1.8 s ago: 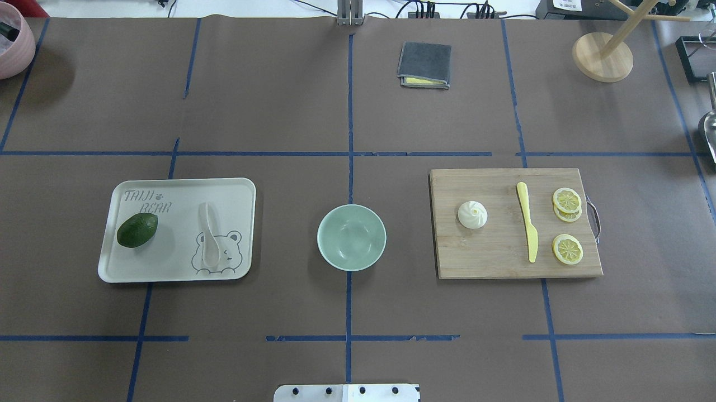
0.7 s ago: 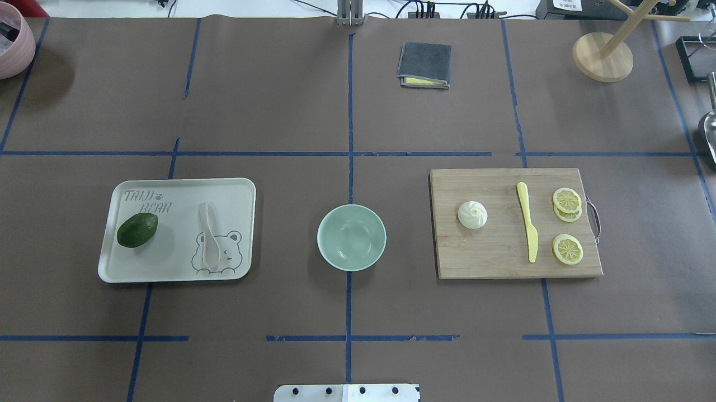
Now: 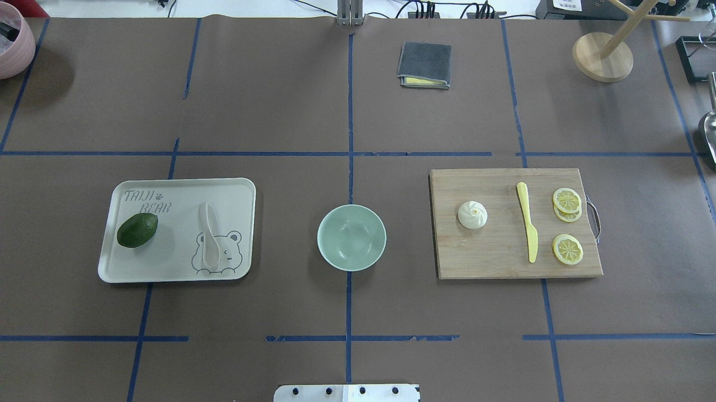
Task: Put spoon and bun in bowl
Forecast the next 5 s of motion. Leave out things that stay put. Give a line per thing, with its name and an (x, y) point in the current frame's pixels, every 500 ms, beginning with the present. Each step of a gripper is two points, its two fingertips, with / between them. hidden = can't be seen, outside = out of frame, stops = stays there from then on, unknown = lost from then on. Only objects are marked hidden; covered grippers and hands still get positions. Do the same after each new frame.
white ceramic spoon: (209, 238) (209, 238) (209, 238) (209, 238) (209, 238) (209, 238) (209, 238) (228, 231) (248, 223) (277, 217) (336, 224)
robot's left gripper: outside (39, 102)/(66, 126) (120, 165)/(155, 173) (153, 204)/(191, 201) (188, 217)/(215, 211) (194, 221)/(216, 217) (198, 226)/(218, 222) (205, 226)/(216, 224) (214, 220)/(221, 218) (272, 205)/(279, 201) (329, 215)/(336, 211)

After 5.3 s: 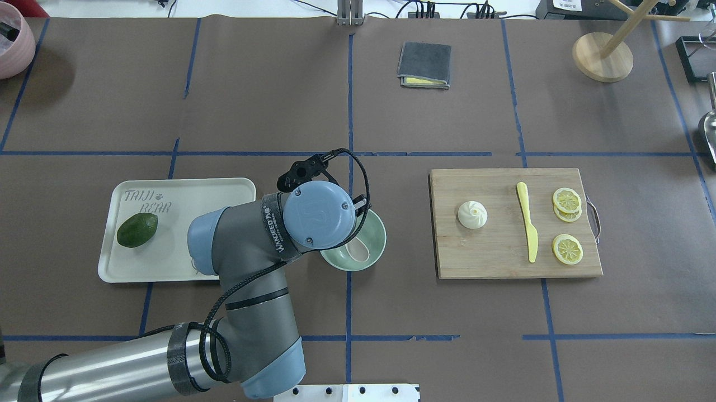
white steamed bun: (472, 214) (472, 214) (472, 214) (472, 214) (472, 214) (472, 214) (472, 214) (473, 215) (473, 215) (465, 215) (408, 220)
robot's left gripper: (337, 223)/(344, 219) (315, 230)/(351, 217) (248, 184)/(296, 187) (111, 116)/(155, 135) outside outside outside outside stops
robot's right gripper: outside outside outside (675, 118)/outside (577, 129)/(621, 117) (497, 166)/(542, 155) (458, 204)/(499, 191) (451, 211)/(489, 199) (467, 214)/(487, 207) (469, 212)/(472, 211) (401, 216)/(405, 215)

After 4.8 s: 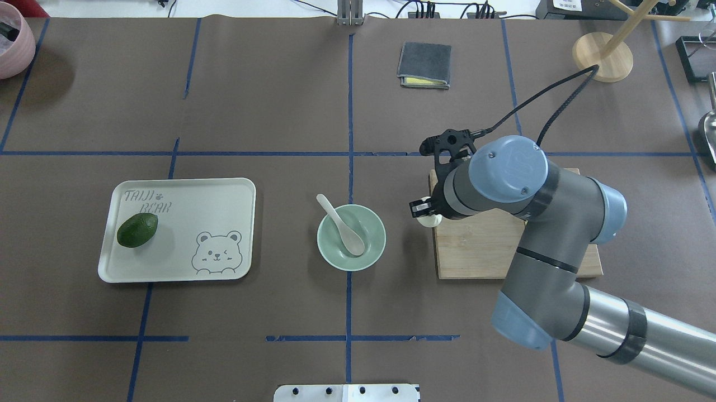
white steamed bun: (430, 212) (364, 237) stops
robot's right gripper: (428, 211)/(432, 210) (366, 235)/(372, 234) (354, 228)/(386, 223) (433, 152)/(477, 139) (617, 98)/(655, 76) outside outside outside stops

